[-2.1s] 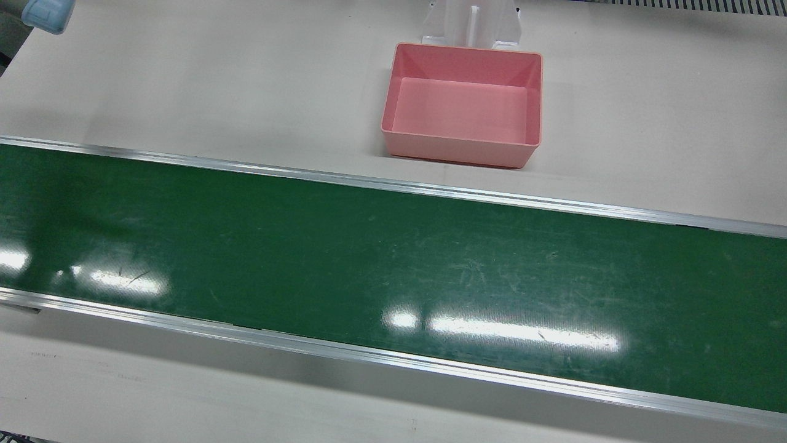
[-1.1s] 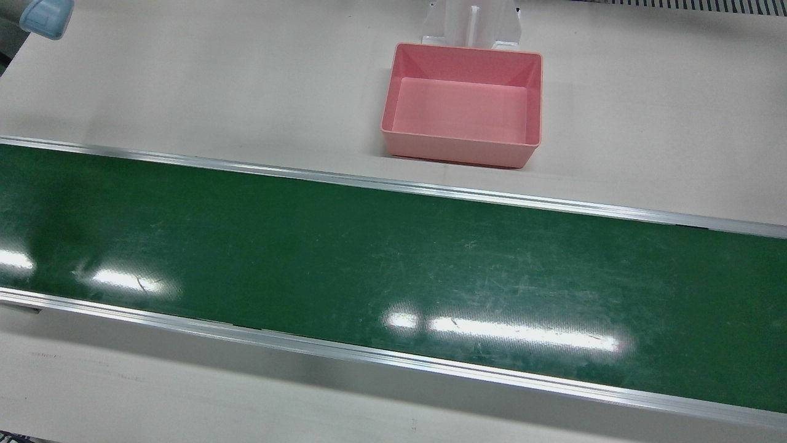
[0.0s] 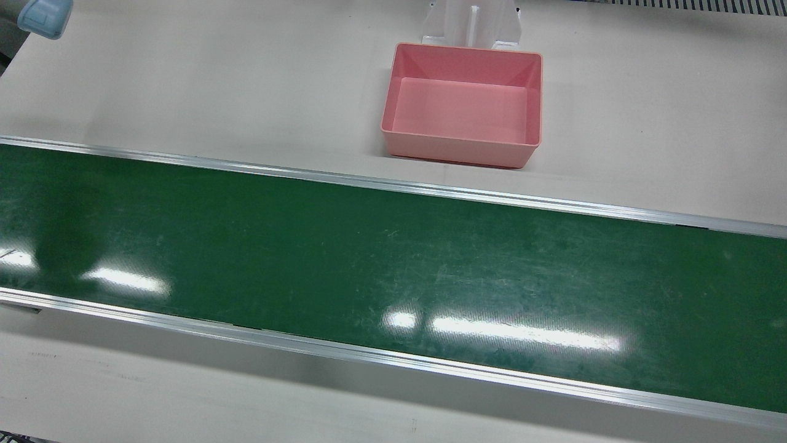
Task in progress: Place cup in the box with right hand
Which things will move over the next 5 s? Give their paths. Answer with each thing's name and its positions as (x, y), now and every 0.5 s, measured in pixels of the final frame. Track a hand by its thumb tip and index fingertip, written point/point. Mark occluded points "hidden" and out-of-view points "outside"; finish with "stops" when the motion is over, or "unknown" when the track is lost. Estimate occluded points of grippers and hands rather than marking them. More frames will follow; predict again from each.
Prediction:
blue plastic cup: hidden hidden hidden hidden hidden (706, 333) (659, 325) (612, 318) (566, 311) (520, 304) (474, 297)

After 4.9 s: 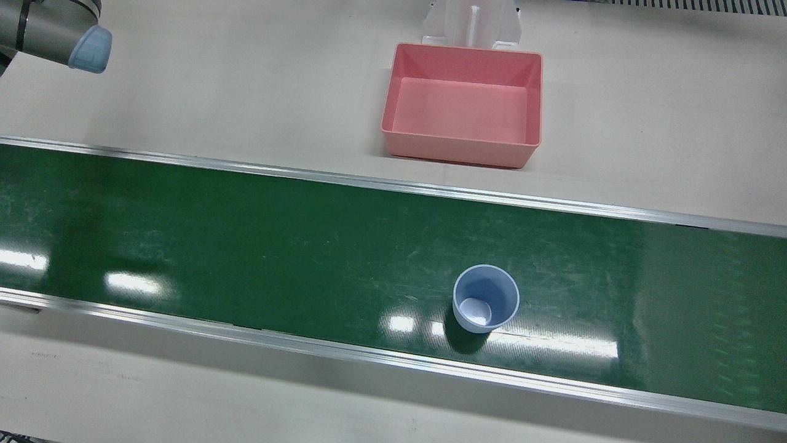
blue plastic cup: (486, 299) (439, 292) (393, 285) (347, 279) (307, 273) (268, 268) (228, 262) (188, 256) (148, 251) (108, 245) (75, 241)
white and black five-fingered robot hand: outside outside outside (20, 186)/(0, 281) (29, 187)/(0, 283) (50, 187)/(9, 285) (76, 187)/(21, 287) (95, 190)/(34, 288) (103, 197)/(47, 289) (112, 204)/(60, 290) (99, 218)/(54, 282)

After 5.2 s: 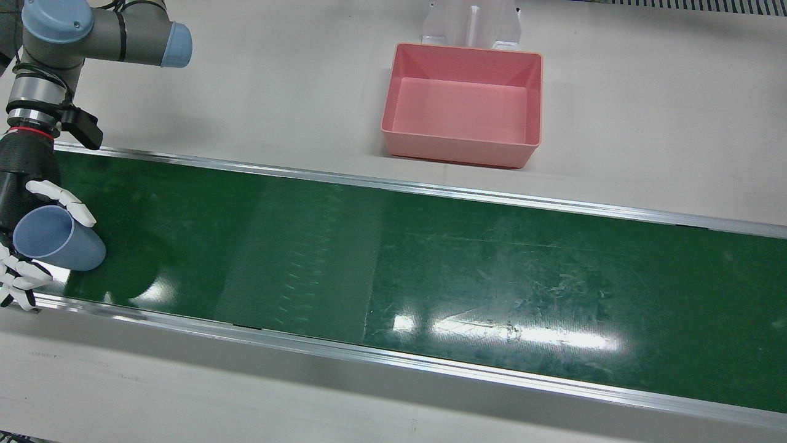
blue plastic cup: (59, 239) (58, 229) (183, 153) (308, 78) (404, 42) (430, 49) (434, 65) (433, 81) (434, 93) (436, 98) (439, 103)
white and black five-fingered robot hand: (93, 224)/(52, 278) (101, 222)/(65, 247) (220, 141)/(201, 159) (340, 60)/(337, 71) (426, 20)/(439, 37) (448, 25)/(469, 57) (451, 32)/(476, 80) (454, 20)/(478, 81) (422, 25)/(446, 87) (334, 57)/(363, 101) (246, 89)/(280, 115)

